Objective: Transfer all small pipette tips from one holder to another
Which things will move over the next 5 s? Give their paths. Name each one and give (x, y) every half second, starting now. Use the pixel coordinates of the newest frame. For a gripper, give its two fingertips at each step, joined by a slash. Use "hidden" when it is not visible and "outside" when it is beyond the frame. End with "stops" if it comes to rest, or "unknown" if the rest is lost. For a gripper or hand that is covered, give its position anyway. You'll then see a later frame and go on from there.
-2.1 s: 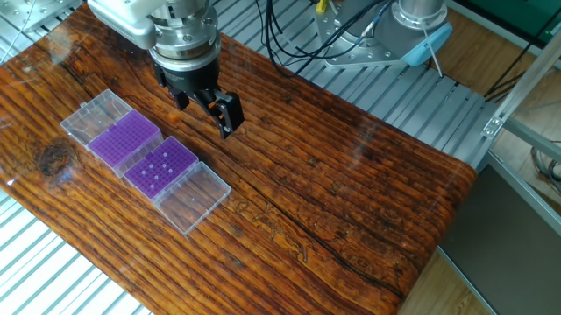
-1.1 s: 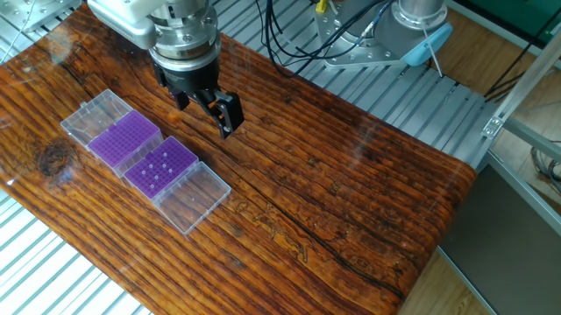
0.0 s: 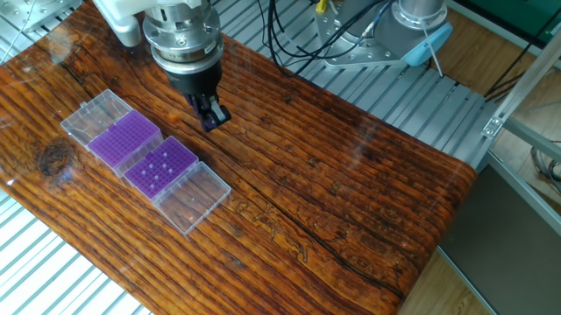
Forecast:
black two-finger gripper: (202, 126)/(207, 130) (201, 126)/(207, 131) (201, 127)/(206, 131) (200, 128)/(205, 132) (202, 125)/(207, 129) (201, 118)/(211, 125) (189, 110)/(216, 127) (186, 117)/(212, 134) (188, 122)/(214, 140) (190, 122)/(216, 138) (193, 122)/(217, 136)

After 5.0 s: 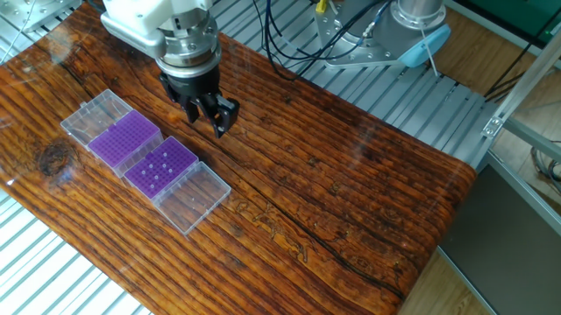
black two-finger gripper: (193, 122)/(217, 136) (195, 125)/(217, 137) (195, 125)/(216, 138) (191, 124)/(212, 138) (191, 124)/(212, 138) (182, 123)/(204, 137) (160, 121)/(183, 133) (139, 121)/(161, 132) (135, 123)/(152, 132) (136, 124)/(142, 128) (136, 125)/(141, 128)

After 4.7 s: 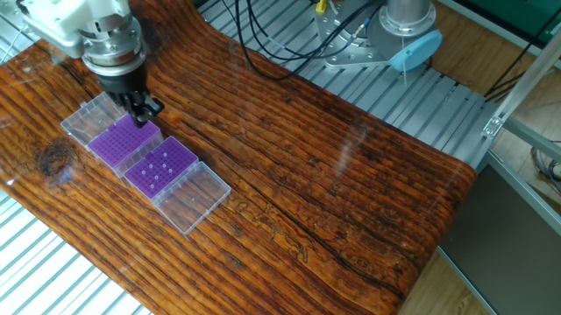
black two-finger gripper: (136, 124)/(140, 127) (136, 126)/(141, 129) (139, 128)/(144, 131) (146, 131)/(151, 134) (149, 133)/(153, 136) (150, 134)/(154, 137) (150, 134)/(154, 137) (150, 138)/(167, 149) (153, 144)/(167, 154) (156, 150)/(167, 158) (157, 150)/(167, 158)

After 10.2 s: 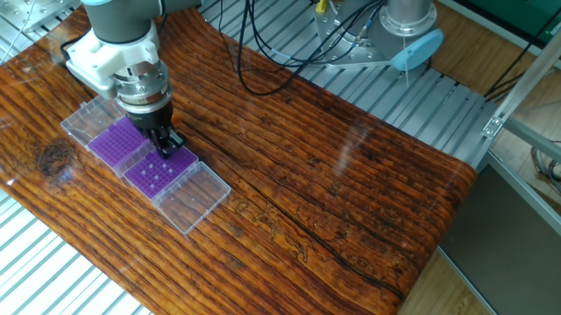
small clear pipette tip: (165, 156) (163, 155) (161, 155) (160, 155) (156, 153) (153, 150) (145, 143) (135, 136) (124, 129) stops
black two-finger gripper: (160, 154)/(165, 157) (160, 151)/(164, 155) (158, 152)/(162, 155) (156, 152)/(161, 155) (152, 148)/(157, 152) (148, 144)/(153, 148) (141, 137)/(145, 140) (131, 130)/(135, 134) (120, 123)/(125, 127) stops

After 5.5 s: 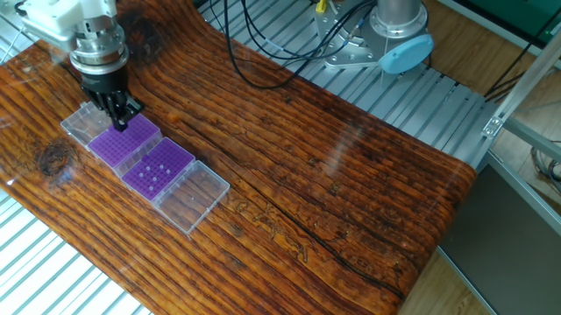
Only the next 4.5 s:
black two-finger gripper: (116, 127)/(121, 130) (116, 130)/(121, 134) (117, 129)/(122, 132) (120, 128)/(126, 131) (125, 126)/(131, 129) (126, 127)/(131, 129) (125, 127)/(133, 130) (126, 128)/(134, 132) (129, 131)/(137, 135) (132, 136)/(139, 140)

